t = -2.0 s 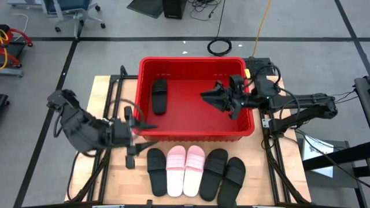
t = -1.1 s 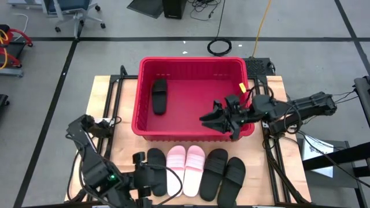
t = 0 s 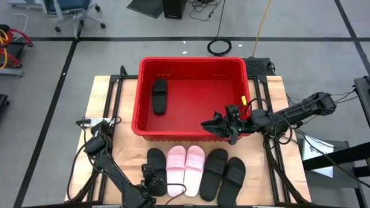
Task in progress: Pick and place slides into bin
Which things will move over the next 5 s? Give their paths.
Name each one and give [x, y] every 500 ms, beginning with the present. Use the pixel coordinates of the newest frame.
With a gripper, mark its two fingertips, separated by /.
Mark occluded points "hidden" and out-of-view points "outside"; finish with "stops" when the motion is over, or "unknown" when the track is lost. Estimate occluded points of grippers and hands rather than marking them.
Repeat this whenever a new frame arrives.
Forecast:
black slide sandal: [157, 172] [157, 169] [158, 166] [158, 164] [158, 164] [158, 164] [155, 166] [154, 168] [154, 168] [155, 167] [158, 164]
robot's left gripper: [155, 171]/[155, 180] [156, 168]/[156, 173] [158, 160]/[159, 165] [161, 155]/[161, 160] [160, 153]/[160, 156] [157, 150]/[157, 150] [154, 158]/[154, 158] [152, 169]/[152, 169] [154, 169]/[153, 176] [154, 163]/[154, 171] [157, 151]/[158, 158]

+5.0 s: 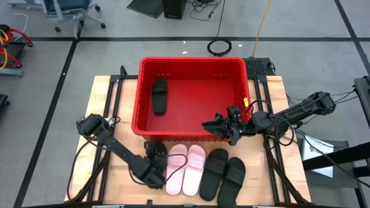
black slide sandal: [158, 164] [156, 168] [151, 164] [153, 128] [152, 98] [159, 103] [158, 107] [156, 111] [154, 114] stops
robot's left gripper: [157, 151]/[158, 158] [154, 158]/[154, 158] [152, 170]/[152, 170] [156, 109]/[156, 110] [153, 80]/[153, 81] [164, 93]/[164, 93] [160, 102]/[160, 102] [157, 104]/[157, 105] [156, 107]/[156, 111] [157, 106]/[157, 114] [153, 102]/[155, 110]
robot's right gripper: [205, 127]/[203, 124] [204, 125]/[203, 122] [203, 121]/[202, 118] [203, 114]/[202, 111] [206, 90]/[205, 88] [210, 76]/[209, 74] [215, 74]/[213, 72] [213, 76]/[212, 75] stops

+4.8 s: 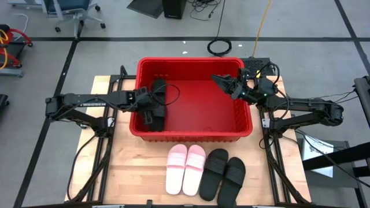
robot's left gripper: [153, 102]/[155, 110] [159, 100]/[161, 109] [164, 88]/[166, 99] [159, 124]/[156, 137] [164, 141]/[162, 154] [173, 159]/[171, 169] [176, 165]/[174, 174] [182, 159]/[182, 168] [182, 150]/[182, 159] [181, 151]/[181, 152] [175, 160]/[175, 161]
robot's right gripper: [213, 76]/[212, 75] [214, 77]/[212, 75] [226, 69]/[223, 67] [234, 71]/[230, 68] [234, 80]/[229, 77] [233, 102]/[228, 98] [236, 114]/[230, 111] [237, 126]/[231, 122] stops

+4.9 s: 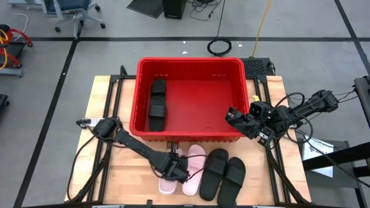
pink slide sandal: [171, 170] [165, 149] [160, 127] [154, 106] [163, 100] [172, 95] [173, 93] [174, 92] [174, 91] [174, 93] [175, 95]
robot's left gripper: [176, 158]/[176, 158] [171, 166]/[171, 167] [174, 151]/[173, 152] [161, 87]/[161, 88] [166, 78]/[166, 79] [175, 79]/[175, 81] [181, 87]/[181, 88] [178, 84]/[178, 85] [178, 82]/[178, 83] [178, 83]/[178, 85] [177, 81]/[177, 88]
robot's right gripper: [235, 125]/[229, 121] [230, 125]/[224, 121] [224, 112]/[220, 108] [226, 92]/[223, 89] [227, 77]/[225, 74] [237, 62]/[237, 60] [250, 60]/[249, 58] stops

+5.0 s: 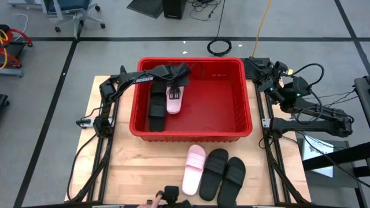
robot's left gripper: [177, 81]/[177, 88] [176, 87]/[176, 94] [179, 89]/[179, 97] [183, 92]/[183, 100] [183, 112]/[182, 122] [181, 127]/[180, 137] [187, 153]/[186, 163] [193, 165]/[192, 174] [194, 156]/[194, 165] [195, 153]/[195, 156] [191, 164]/[191, 165]
robot's right gripper: [248, 61]/[247, 58] [248, 61]/[247, 59] [247, 62]/[246, 59] [245, 61]/[244, 59] [244, 60]/[243, 58] [243, 61]/[241, 59] [236, 72]/[233, 71] [235, 78]/[231, 76] [232, 81]/[229, 79] stops

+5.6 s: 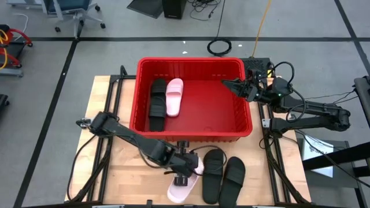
pink slide sandal: [186, 180] [187, 152] [177, 112] [173, 99] [176, 99] [177, 109] [174, 112] stops
robot's left gripper: [192, 165]/[192, 166] [200, 134]/[200, 135] [175, 88]/[176, 89] [170, 77]/[171, 78] [178, 82]/[178, 83] [176, 96]/[177, 96] [174, 100]/[174, 101] [176, 99]/[176, 100] [175, 98]/[175, 99] [175, 102]/[175, 103] [174, 102]/[177, 107]
robot's right gripper: [224, 81]/[222, 80] [224, 81]/[222, 80] [225, 79]/[223, 78] [229, 67]/[228, 67] [240, 56]/[239, 55] [236, 58]/[235, 57] stops

